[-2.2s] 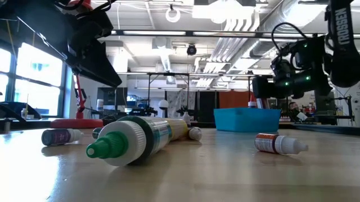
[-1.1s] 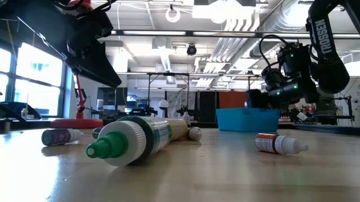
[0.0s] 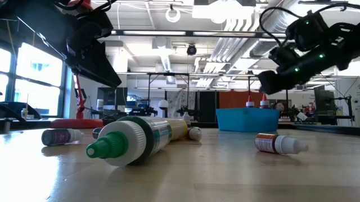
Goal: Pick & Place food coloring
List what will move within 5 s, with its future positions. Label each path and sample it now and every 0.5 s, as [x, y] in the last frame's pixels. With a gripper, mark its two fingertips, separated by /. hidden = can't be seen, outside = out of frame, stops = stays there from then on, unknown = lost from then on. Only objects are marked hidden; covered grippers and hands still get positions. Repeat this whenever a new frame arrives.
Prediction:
robot's left gripper: [117, 85]/[120, 83] [116, 86]/[119, 83] [116, 87]/[118, 84] [116, 87]/[118, 84] [117, 86]/[119, 84] [118, 85]/[120, 83] [122, 81]/[124, 78] [126, 76]/[126, 71] [125, 52]/[101, 45] [144, 85]/[123, 93] [155, 114]/[138, 120]
robot's right gripper: [261, 92]/[264, 91] [265, 95]/[265, 95] [272, 107]/[272, 107] [269, 112]/[269, 112] [264, 106]/[264, 106] [266, 109]/[266, 109] [264, 106]/[264, 106] [262, 93]/[262, 93] [255, 55]/[255, 55] [260, 50]/[260, 50] [261, 53]/[261, 53]

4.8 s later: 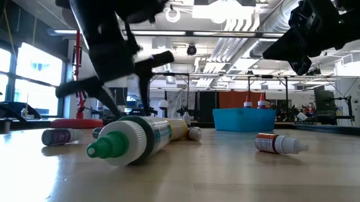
yellow-capped food coloring bottle: hidden hidden hidden hidden hidden hidden hidden hidden hidden [185, 98] [207, 70]
robot's left gripper: [148, 117]/[129, 125] [161, 115]/[144, 121] [161, 119]/[146, 122] [158, 125]/[143, 127] [158, 121]/[144, 122] [157, 126]/[144, 126] [159, 136]/[147, 135] [162, 136]/[150, 137] [169, 131]/[160, 134] [196, 68]/[190, 75] [218, 32]/[219, 32]
robot's right gripper: [262, 55]/[262, 55] [261, 51]/[261, 51] [261, 50]/[261, 50] [261, 50]/[261, 50] [261, 50]/[261, 50] [261, 50]/[261, 50] [261, 49]/[261, 49] [260, 48]/[260, 48] [260, 48]/[260, 48] [260, 45]/[260, 45] [268, 49]/[268, 49]

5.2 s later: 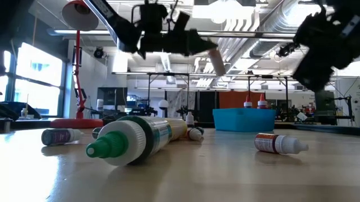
yellow-capped food coloring bottle: [216, 59] [236, 76] [248, 97] [246, 102] [244, 108] [242, 113] stops
robot's left gripper: [217, 47]/[219, 46] [238, 66]/[241, 65] [249, 83]/[253, 82] [249, 92]/[253, 91] [245, 100]/[250, 99] [244, 104]/[249, 102] [242, 105]/[250, 102] [236, 93]/[245, 91] [234, 104]/[235, 104] [235, 110]/[235, 110] [223, 99]/[223, 99]
robot's right gripper: [293, 77]/[293, 77] [311, 90]/[311, 90] [311, 90]/[311, 90] [311, 90]/[311, 90] [310, 90]/[310, 90] [310, 90]/[310, 90] [310, 90]/[310, 90] [310, 90]/[310, 90] [303, 90]/[303, 90] [294, 90]/[294, 90] [281, 89]/[281, 89]

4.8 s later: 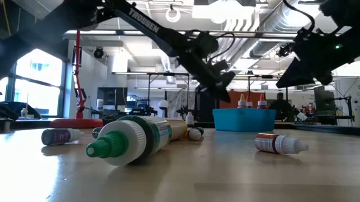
blue plastic bin: [244, 120] [244, 120] [244, 120] [244, 120] [240, 120] [236, 120] [232, 120] stops
orange-capped food coloring bottle: [262, 114] [262, 114] [262, 114] [262, 114] [258, 114] [253, 114] [250, 113] stops
yellow-capped food coloring bottle: [242, 114] [242, 114] [242, 114] [242, 114] [239, 114] [235, 114] [232, 114] stops
robot's left gripper: [229, 102]/[229, 102] [206, 76]/[206, 76] [167, 57]/[167, 57] [161, 65]/[161, 65] [163, 68]/[163, 68] [162, 69]/[162, 69] [159, 76]/[159, 76] [185, 105]/[185, 105] [196, 98]/[196, 98] [189, 108]/[189, 108] [197, 110]/[197, 110]
robot's right gripper: [277, 86]/[277, 86] [286, 93]/[286, 93] [284, 96]/[284, 96] [279, 103]/[279, 103] [274, 112]/[274, 112] [268, 118]/[268, 118] [259, 119]/[259, 119] [261, 113]/[261, 113] stops

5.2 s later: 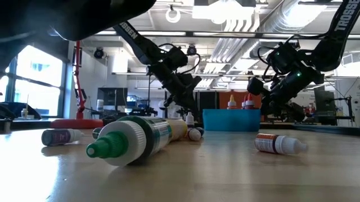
blue plastic bin: [232, 120] [232, 120] [232, 120] [229, 120] [227, 120] [227, 120] [227, 120] [225, 120] [221, 120] stops
red-capped food coloring bottle: [246, 114] [246, 114] [246, 114] [244, 114] [242, 114] [241, 114] [239, 113] stops
yellow-capped food coloring bottle: [232, 114] [232, 114] [232, 114] [230, 114] [228, 114] [226, 114] [224, 113] [223, 112] [220, 112] stops
robot's left gripper: [197, 110]/[197, 110] [202, 103]/[202, 103] [194, 114]/[194, 114] [203, 110]/[203, 110] [199, 114]/[199, 114] [195, 116]/[195, 116] [192, 122]/[192, 122] [185, 124]/[185, 124] [168, 125]/[168, 125] [158, 102]/[158, 102] [156, 60]/[156, 60]
robot's right gripper: [258, 114]/[258, 114] [257, 114]/[257, 114] [257, 115]/[257, 115] [256, 115]/[256, 115] [251, 115]/[251, 115] [248, 115]/[248, 115] [249, 120]/[249, 120] [254, 122]/[254, 122] [254, 118]/[254, 118] [253, 114]/[253, 114] [262, 72]/[262, 72]

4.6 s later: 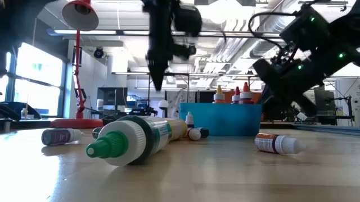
yellow-capped food coloring bottle: [219, 112] [219, 112] [219, 112] [219, 112] [226, 111] [229, 111] [236, 111] [244, 111] stops
robot's left gripper: [158, 90]/[158, 90] [160, 63]/[160, 63] [189, 79]/[189, 79] [210, 105]/[210, 105] [215, 116]/[215, 116] [222, 113]/[222, 113] [226, 121]/[226, 121] [232, 122]/[232, 122] [210, 78]/[210, 78] [139, 36]/[139, 36] [114, 69]/[114, 69]
robot's right gripper: [254, 110]/[254, 110] [266, 63]/[266, 63] [268, 56]/[268, 56] [265, 56]/[265, 56] [263, 51]/[263, 51] [263, 51]/[263, 51] [263, 50]/[263, 50] [262, 49]/[262, 49] [259, 50]/[259, 50] [232, 20]/[231, 22] outside

